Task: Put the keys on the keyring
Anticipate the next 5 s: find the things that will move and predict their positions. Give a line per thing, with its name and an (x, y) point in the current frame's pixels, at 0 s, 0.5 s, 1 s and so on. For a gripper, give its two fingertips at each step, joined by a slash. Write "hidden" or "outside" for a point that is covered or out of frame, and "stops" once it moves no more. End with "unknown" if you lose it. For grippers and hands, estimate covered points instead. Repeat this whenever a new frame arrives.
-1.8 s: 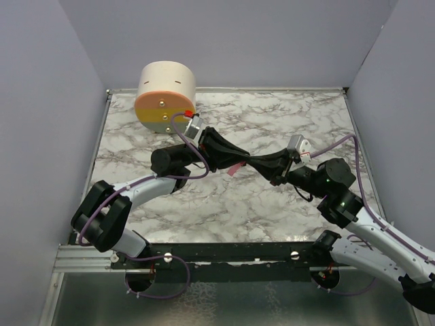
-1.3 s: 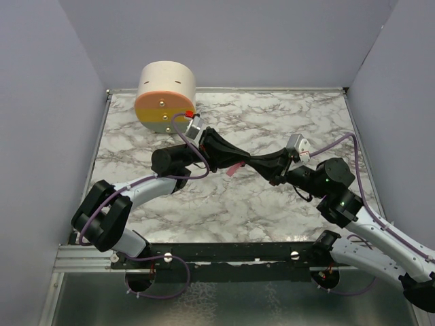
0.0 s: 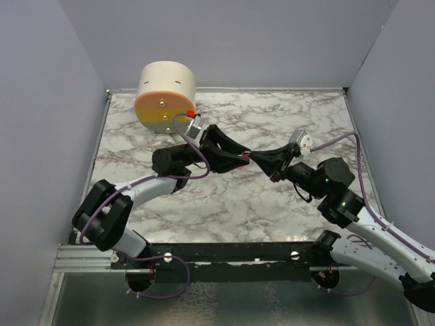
keyring with pink strap: (243, 160) (244, 153) (241, 147) (238, 148) (236, 151) (233, 155) (233, 152) (233, 151) (231, 154) (229, 154) (227, 151)
black-headed key: hidden (251, 149) (247, 147) (244, 148) (242, 150) (241, 152) (242, 154) (242, 156) (240, 157) (237, 156) (234, 153)
robot's left gripper: (251, 151)/(249, 160) (231, 139)/(233, 153) (234, 142)/(241, 154) (236, 143)/(246, 154) (235, 141)/(246, 152) (233, 142)/(244, 152) (229, 142)/(241, 152) (226, 142)/(238, 151) (224, 148)/(236, 157) (225, 154)/(236, 162) (228, 157)/(236, 165)
robot's right gripper: (251, 152)/(251, 151) (254, 145)/(255, 144) (246, 142)/(247, 141) (242, 143)/(243, 142) (238, 149)/(239, 148) (238, 151)/(239, 150) (240, 155)/(241, 154) (241, 157)/(242, 157) (238, 154)/(239, 153) (237, 153)/(238, 153) (232, 148)/(233, 147)

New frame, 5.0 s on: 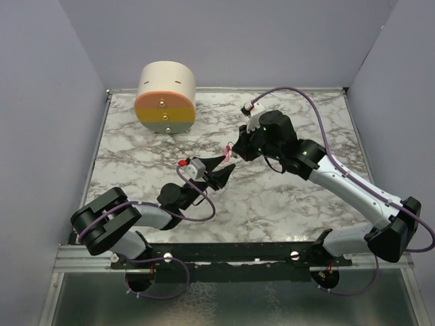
keyring with pink strap: (228, 151) (223, 146) (222, 142) (221, 141) (221, 141) (222, 139) (223, 137) (225, 134) (228, 134) (225, 139) (225, 145)
black-headed key: (235, 153) hidden hidden hidden hidden hidden hidden hidden hidden (226, 137) (229, 141)
robot's left gripper: (227, 157)/(235, 164) (232, 151)/(243, 161) (228, 141)/(241, 148) (229, 142)/(235, 144) (226, 142)/(232, 145) (224, 139)/(230, 142) (226, 139)/(232, 142) (229, 137)/(235, 140) (232, 135)/(237, 138) (227, 133)/(233, 136) (229, 139)/(234, 143)
robot's right gripper: (233, 148)/(234, 148) (228, 143)/(230, 143) (227, 143)/(228, 143) (229, 142)/(230, 142) (231, 143)/(232, 142) (235, 145)/(236, 145) (238, 147)/(239, 146) (240, 148)/(241, 148) (244, 146)/(245, 146) (250, 146)/(251, 145) (252, 150)/(254, 149)

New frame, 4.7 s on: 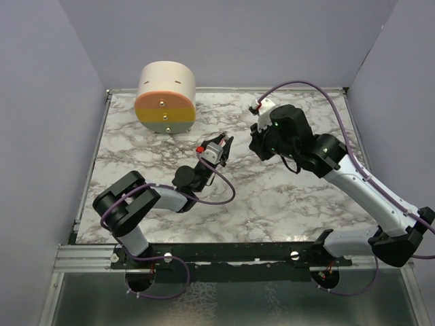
keyring with pink strap: (223, 141) (226, 148) (228, 162) hidden (233, 159) (239, 162) (239, 162) (239, 162) (239, 162) (240, 163) (243, 155)
black-headed key: (226, 137) (230, 144) hidden hidden hidden (254, 169) (252, 170) (253, 170) (254, 169) stops
robot's left gripper: (227, 133)/(233, 136) (232, 141)/(237, 145) (231, 151)/(236, 155) (230, 148)/(234, 150) (239, 155)/(244, 157) (242, 154)/(253, 159) (205, 149)/(224, 153) (187, 146)/(209, 147) (178, 146)/(200, 146) stops
robot's right gripper: (250, 146)/(251, 145) (253, 149)/(258, 146) (260, 144)/(271, 140) (262, 147)/(273, 143) (265, 147)/(276, 143) (264, 147)/(275, 143) (248, 162)/(261, 155) (226, 161)/(239, 151) (220, 161)/(233, 152) (226, 158)/(231, 154) (233, 140)/(234, 140)

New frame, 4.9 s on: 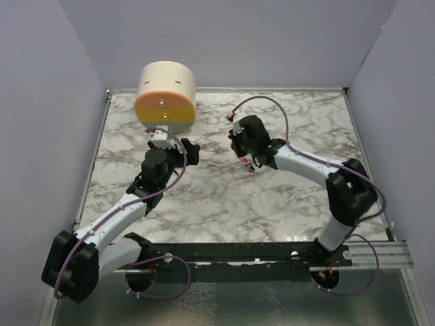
keyring with pink strap: (242, 158) (251, 137) (257, 139) (256, 142) (253, 154) (247, 168) (244, 170) (241, 151) (242, 139) (238, 141) (231, 149)
black-headed key: (251, 168) (256, 156) (258, 157) (253, 165) (252, 170) (246, 183) (244, 183) (244, 167) (243, 159) (235, 162) (238, 170)
robot's left gripper: (176, 145)/(198, 145) (176, 145)/(198, 145) (176, 145)/(198, 145) (176, 145)/(198, 145) (176, 145)/(198, 145) (177, 146)/(199, 146) (179, 146)/(200, 147) (199, 147)/(214, 156) (216, 152)/(229, 165) (211, 146)/(225, 159) (195, 143)/(213, 153)
robot's right gripper: (232, 146)/(233, 146) (247, 125)/(248, 125) (256, 128)/(257, 128) (257, 127)/(258, 127) (253, 140)/(254, 140) (243, 161)/(244, 160) (239, 166)/(239, 165) (238, 141)/(239, 140) (235, 134)/(236, 133) (241, 125)/(242, 125) (226, 140)/(227, 140)

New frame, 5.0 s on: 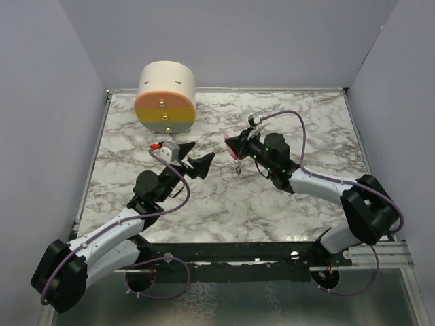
keyring with pink strap: (231, 149) (230, 146) (232, 131) (237, 125) (240, 122) (242, 124) (245, 127) (245, 129) (244, 130) (242, 127) (243, 126)
black-headed key: (238, 170) (235, 171) (234, 157) (238, 148) (240, 142) (237, 143) (233, 145) (234, 145) (237, 145) (241, 145) (243, 146)
robot's left gripper: (196, 142)/(214, 153) (200, 147)/(217, 157) (208, 144)/(227, 159) (218, 134)/(237, 152) (230, 136)/(246, 154) (238, 138)/(243, 144) (238, 142)/(238, 142) (233, 149)/(233, 149) (237, 145)/(238, 145) (242, 148)/(243, 148) (244, 147)/(245, 148)
robot's right gripper: (226, 139)/(227, 139) (226, 137)/(227, 136) (231, 119)/(232, 118) (236, 113)/(237, 113) (239, 112)/(240, 111) (240, 111)/(241, 110) (246, 116)/(247, 116) (251, 119)/(252, 119) (242, 121)/(243, 121) (242, 116)/(243, 116) (243, 116)/(243, 115)

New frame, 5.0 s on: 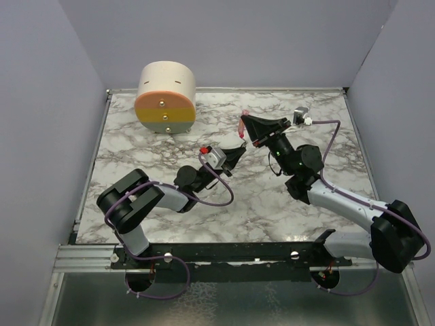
keyring with pink strap: (243, 126) (243, 125) (245, 125) (245, 126) (247, 126) (247, 128) (251, 126) (242, 136) (237, 144) (234, 150) (232, 152)
black-headed key: (243, 146) (246, 146) (244, 145) (243, 144) (242, 147) (241, 149) (249, 149) (245, 155) (236, 163) (229, 169) (229, 169)
robot's left gripper: (245, 148)/(245, 148) (248, 148)/(249, 149) (246, 147)/(246, 147) (244, 143)/(245, 143) (243, 148)/(244, 148) (239, 147)/(245, 153) (216, 151)/(235, 164) (186, 141)/(210, 150) (171, 142)/(195, 146) (180, 144)/(203, 148) (187, 142)/(209, 148)
robot's right gripper: (243, 116)/(243, 115) (244, 113)/(245, 113) (247, 115)/(248, 115) (245, 116)/(246, 116) (249, 114)/(250, 114) (249, 115)/(250, 115) (251, 114)/(252, 113) (239, 126)/(240, 126) (220, 137)/(221, 137) (243, 135)/(253, 137) (255, 133)/(271, 136)

